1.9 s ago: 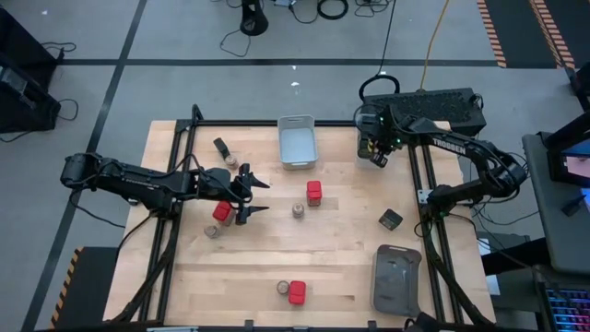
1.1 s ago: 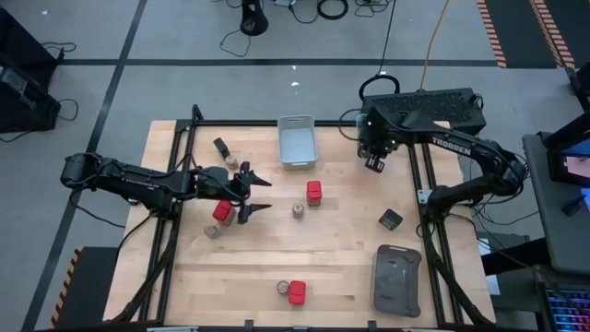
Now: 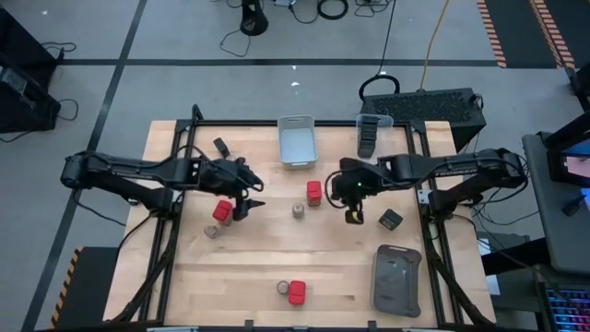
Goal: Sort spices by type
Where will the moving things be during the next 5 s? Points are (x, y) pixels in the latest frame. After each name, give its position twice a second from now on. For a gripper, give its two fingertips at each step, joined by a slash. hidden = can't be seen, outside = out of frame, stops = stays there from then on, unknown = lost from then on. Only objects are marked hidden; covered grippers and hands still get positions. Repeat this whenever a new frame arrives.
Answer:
robot's left gripper: (263, 184)/(264, 203) (233, 177)/(239, 195) (229, 172)/(236, 189) (216, 146)/(227, 160) (206, 137)/(222, 144) (209, 138)/(226, 141) (212, 145)/(229, 148) (212, 146)/(229, 149) (215, 147)/(230, 150) stops
robot's right gripper: (331, 199)/(331, 199) (315, 211)/(315, 211) (314, 217)/(314, 217) (314, 217)/(314, 217) (315, 217)/(315, 217) stops

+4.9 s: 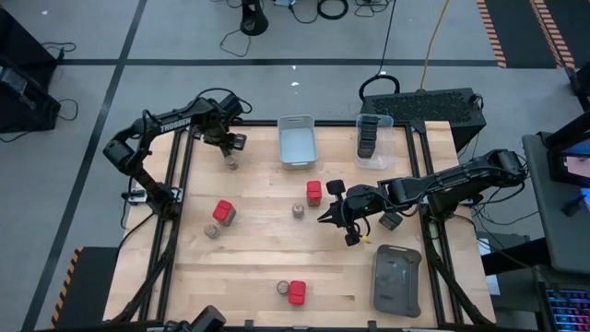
black spice tin: (224, 148) (225, 147) (225, 147) (226, 147) (226, 147) (230, 143) (241, 139) (265, 158) (297, 186) (316, 219) (315, 232)
robot's left gripper: (219, 146)/(228, 148) (219, 144)/(231, 147) (220, 141)/(235, 144) (218, 142)/(233, 144) (221, 142)/(230, 144) (222, 140)/(229, 141) (233, 132)/(240, 134) (257, 154)/(263, 159) (290, 178)/(292, 185) (309, 210)/(309, 218) (311, 223)/(311, 232)
robot's right gripper: (318, 221)/(318, 221) (318, 221)/(318, 221) (318, 221)/(318, 221) (318, 221)/(318, 221) (318, 221)/(318, 221) (318, 221)/(318, 221) (318, 221)/(318, 221) (318, 219)/(318, 219) (346, 208)/(346, 208) (357, 214)/(357, 214) (347, 218)/(347, 218)

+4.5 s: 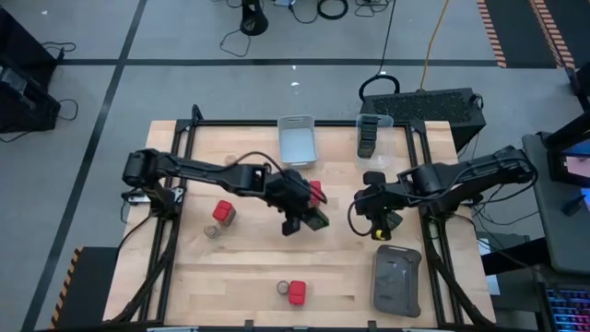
black spice tin: (316, 219) (315, 232) stops
robot's left gripper: (309, 210)/(309, 218) (311, 223)/(311, 232) (310, 225)/(310, 233) (311, 223)/(310, 235) (310, 216)/(307, 230) (283, 201)/(280, 215) (267, 188)/(266, 203) stops
robot's right gripper: (357, 214)/(357, 214) (347, 218)/(347, 218) (344, 220)/(344, 220) (343, 220)/(343, 220) (340, 220)/(340, 220) (326, 222)/(326, 221) (311, 230)/(311, 220) (305, 235)/(307, 221) (307, 235)/(310, 221) (309, 238)/(312, 224) (310, 233)/(312, 224)

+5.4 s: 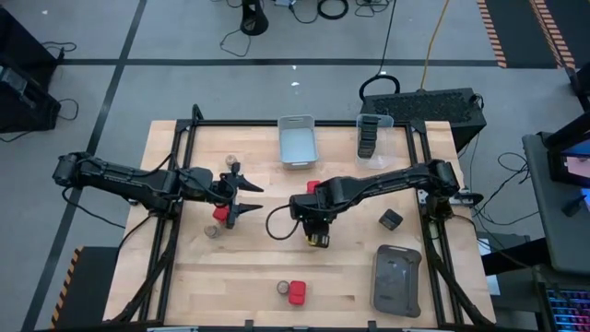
robot's right gripper: (314, 227)/(315, 220) (332, 192)/(332, 184) (370, 162)/(371, 155) (374, 150)/(375, 143) (370, 151)/(370, 144) (371, 155)/(372, 148) (366, 158)/(367, 151) (366, 159)/(367, 152) (364, 161)/(365, 152) (364, 162)/(365, 152) (366, 152)/(368, 142)

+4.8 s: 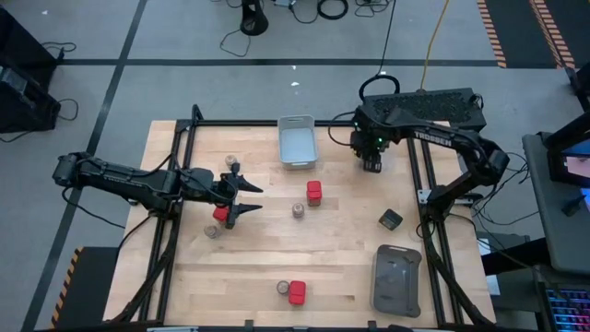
robot's right gripper: (366, 158)/(368, 148) (376, 152)/(379, 146) (386, 155)/(386, 155) (382, 154)/(382, 154) (378, 153)/(378, 153) (375, 154)/(375, 154) (376, 151)/(376, 151) (379, 186)/(380, 184) (382, 209)/(387, 198) (395, 221)/(403, 205) (391, 223)/(398, 209)

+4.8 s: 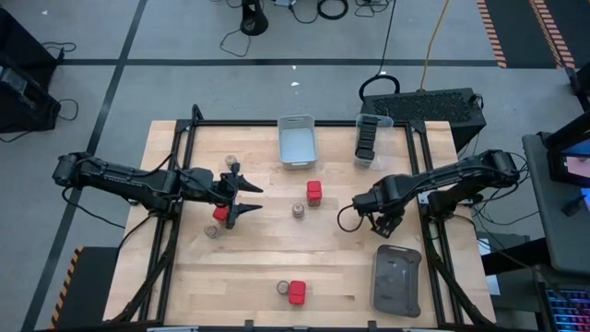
black spice tin: (391, 219) (390, 219) (386, 216) hidden hidden (385, 128) (383, 129) (381, 131) (379, 131) stops
robot's right gripper: (390, 223)/(398, 208) (394, 221)/(400, 210) (388, 218)/(390, 212) (368, 171)/(372, 166) (384, 133)/(390, 131) (388, 130)/(394, 129) (385, 133)/(391, 133) (381, 132)/(387, 132) (380, 131)/(386, 132) (377, 134)/(384, 134) (373, 132)/(386, 133)

